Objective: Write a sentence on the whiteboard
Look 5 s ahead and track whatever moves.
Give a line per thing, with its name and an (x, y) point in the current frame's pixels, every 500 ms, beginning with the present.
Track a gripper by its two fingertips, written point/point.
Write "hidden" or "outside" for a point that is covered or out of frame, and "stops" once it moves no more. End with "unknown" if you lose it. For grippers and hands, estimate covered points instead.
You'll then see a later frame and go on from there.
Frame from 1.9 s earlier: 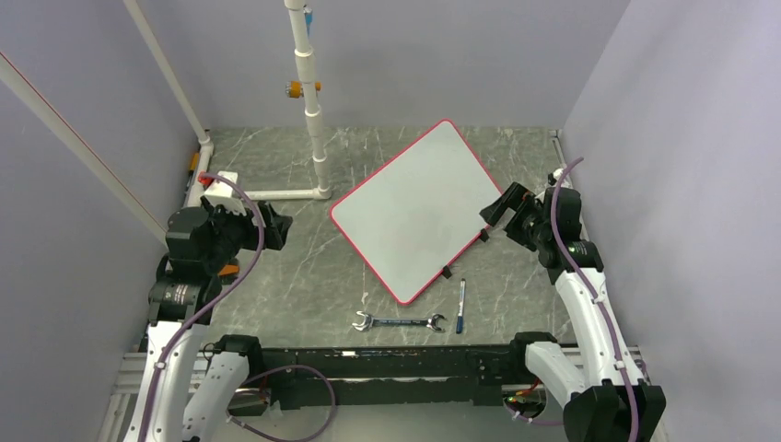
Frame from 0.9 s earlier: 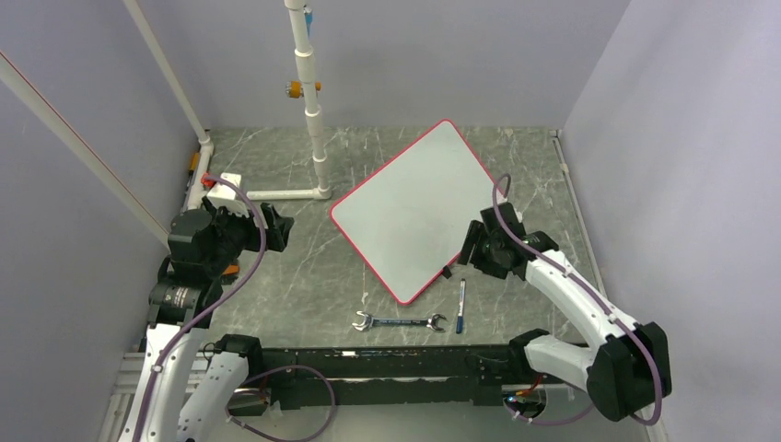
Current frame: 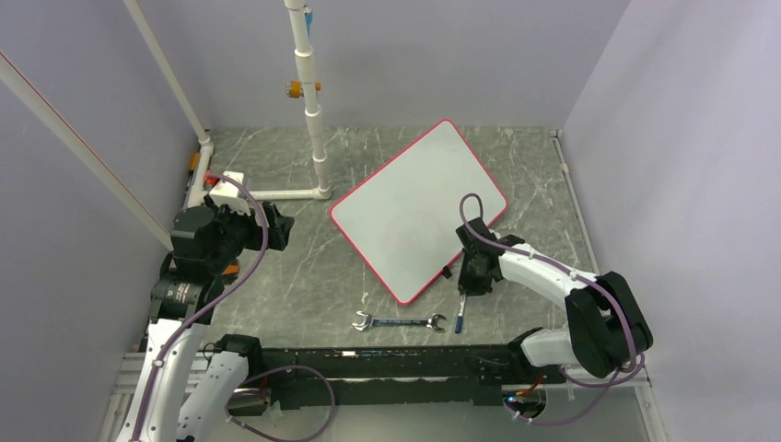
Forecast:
white marker pen: (463, 302) (466, 297) (458, 256) (444, 218) (447, 187) (451, 176) (456, 176) (460, 175) stops
blue marker cap: (459, 325) (462, 319) (446, 280) (427, 239) (423, 206) (425, 193) (429, 191) stops
robot's left gripper: (255, 212)/(292, 217) (255, 212)/(292, 217) (279, 210)/(310, 220) (343, 212)/(362, 226) (385, 197)/(396, 208) (409, 189)/(417, 199) (427, 187)/(434, 194) (432, 189)/(435, 193) stops
robot's right gripper: (463, 291)/(467, 292) (470, 285)/(471, 285) (462, 244)/(463, 245) (445, 197)/(445, 198) (454, 174)/(454, 174) (463, 166)/(463, 167) (466, 168)/(466, 168) (469, 168)/(469, 168) (470, 170)/(470, 171) stops

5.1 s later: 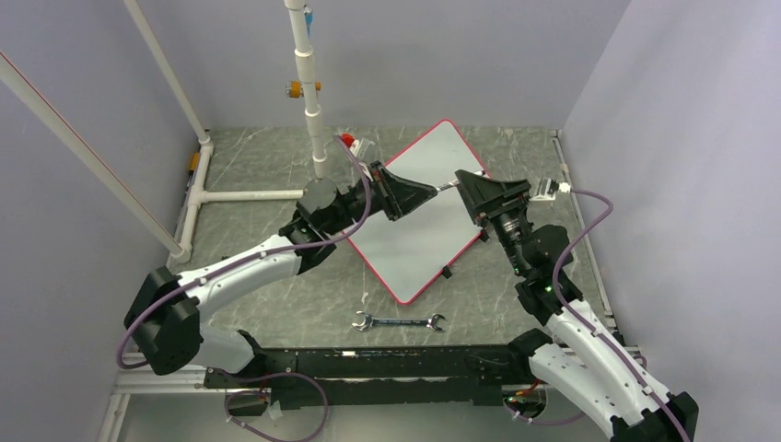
white marker pen: (460, 182) (418, 171) (402, 186) (400, 195) (396, 190) (394, 194) (394, 196) (393, 196) stops
blue marker cap: (430, 192) (384, 177) (366, 187) (364, 195) (360, 192) (358, 195) stops
robot's left gripper: (433, 188)/(434, 189) (388, 170)/(389, 171) (370, 188)/(370, 189) (372, 193)/(372, 194) (364, 189)/(364, 190) (364, 193)/(364, 194) (364, 195)/(365, 196) (363, 194)/(363, 195) (362, 193)/(362, 194) (360, 194)/(361, 195) (361, 196)/(362, 201)
robot's right gripper: (460, 170)/(460, 181) (425, 183)/(428, 180) (416, 192)/(412, 183) (403, 187)/(401, 184) (390, 191)/(389, 190) (384, 192)/(384, 191) (378, 196)/(377, 195) (375, 197)/(374, 196) (372, 195)/(372, 194) (370, 193)/(370, 192) (362, 199)/(362, 198)

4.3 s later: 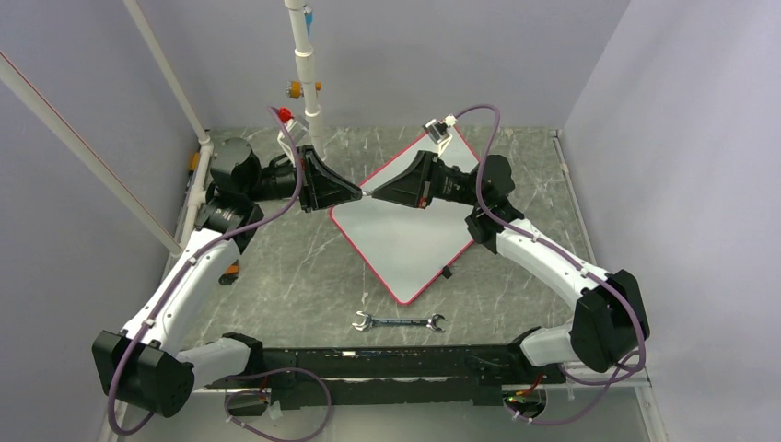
white marker pen: (390, 194) (389, 196) (387, 198) (387, 200) (390, 199) (393, 196) (393, 195) (393, 197) (404, 193) (423, 202) (431, 205)
blue marker cap: (354, 193) (352, 196) (351, 199) (351, 201) (355, 199) (357, 197) (356, 196) (356, 198) (347, 191) (340, 227) (306, 264)
robot's left gripper: (361, 193)/(361, 194) (359, 194)/(360, 196) (360, 195)/(363, 202) (356, 194)/(359, 205) (357, 195)/(358, 202) (357, 197)/(358, 200) (357, 195)/(359, 202) (357, 199)/(357, 200) (349, 192)/(349, 193) (343, 221)/(343, 221) (320, 260)/(320, 260)
robot's right gripper: (371, 193)/(371, 193) (368, 193)/(368, 193) (364, 199)/(365, 198) (370, 198)/(371, 197) (374, 197)/(374, 196) (376, 192)/(377, 191) (376, 193)/(376, 192) (375, 195)/(375, 195) (399, 192)/(399, 191) (421, 199)/(422, 198) (426, 202)/(428, 202)

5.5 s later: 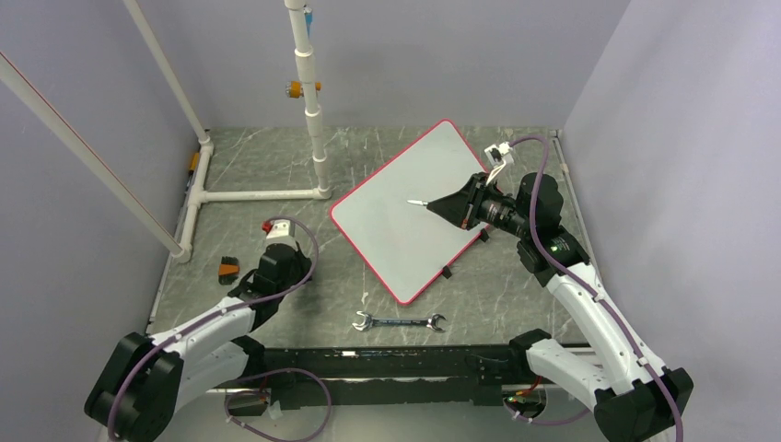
robot's left gripper: (307, 261)/(308, 261) (302, 266)/(309, 264) (295, 254)/(313, 249) (295, 185)/(325, 190) (351, 170)/(365, 174) (361, 165)/(373, 167) (360, 185)/(370, 185) (370, 185)/(376, 184) (376, 187)/(381, 187) (382, 193)/(382, 192) (381, 193)/(381, 193)

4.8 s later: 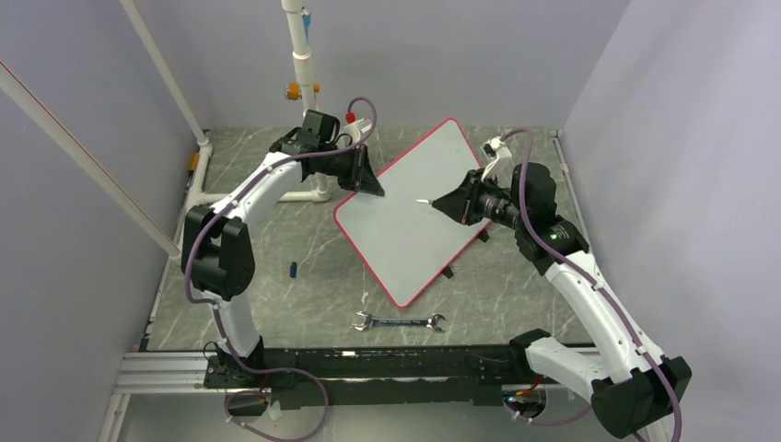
white marker pen: (442, 204) (414, 220) (390, 222) (383, 221) (390, 230) (393, 231) (390, 222) (387, 220) (384, 222) (386, 223) (392, 220)
robot's right gripper: (435, 202)/(437, 201) (407, 219)/(409, 218) (378, 225)/(380, 223) (374, 220)/(376, 218) (383, 232)/(385, 230) (383, 224)/(385, 222) (382, 219)/(384, 217) (380, 218)/(383, 216) (374, 225)/(377, 223) (379, 222)/(382, 220) (384, 221)/(386, 219)

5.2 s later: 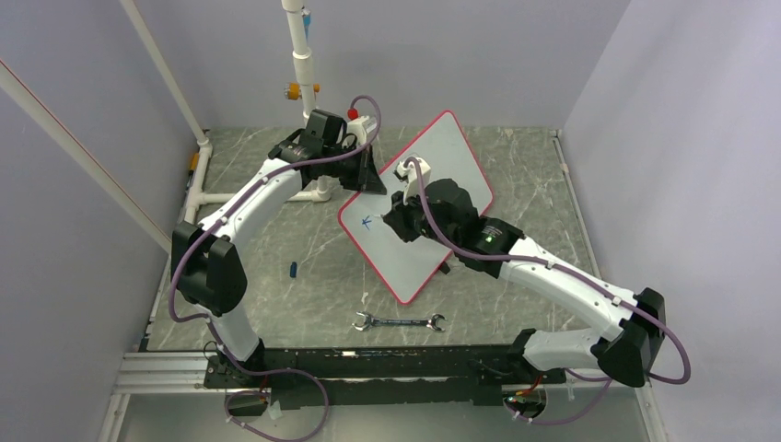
white marker pen: (395, 219) (395, 217) (397, 213) (392, 211) (395, 214) (402, 212) (404, 208) stops
robot's right gripper: (386, 216)/(389, 214) (386, 216)/(389, 214) (388, 212)/(391, 210) (382, 211)/(385, 209) (387, 221)/(390, 219) (395, 212)/(398, 211) (396, 205)/(399, 203) (392, 207)/(395, 205) (397, 203)/(400, 202) (394, 201)/(397, 200) (390, 205)/(393, 204)

